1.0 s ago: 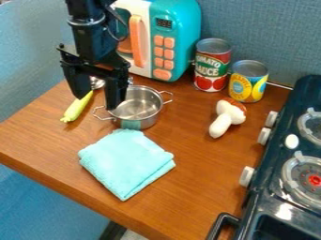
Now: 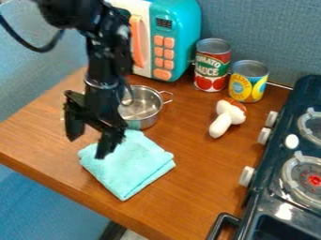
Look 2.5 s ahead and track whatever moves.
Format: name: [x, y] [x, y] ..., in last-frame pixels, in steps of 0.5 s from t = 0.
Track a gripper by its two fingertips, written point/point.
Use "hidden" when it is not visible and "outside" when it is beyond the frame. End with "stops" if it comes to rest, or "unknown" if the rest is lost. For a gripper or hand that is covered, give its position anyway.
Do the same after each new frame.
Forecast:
light blue folded cloth: [126, 163] [128, 164] [141, 170] [186, 202] stops
black robot gripper: [72, 140]/[99, 158] [78, 149]/[104, 167] [88, 166]/[119, 179] [129, 190]/[162, 210] [122, 159]/[163, 175] [111, 129]/[151, 139]

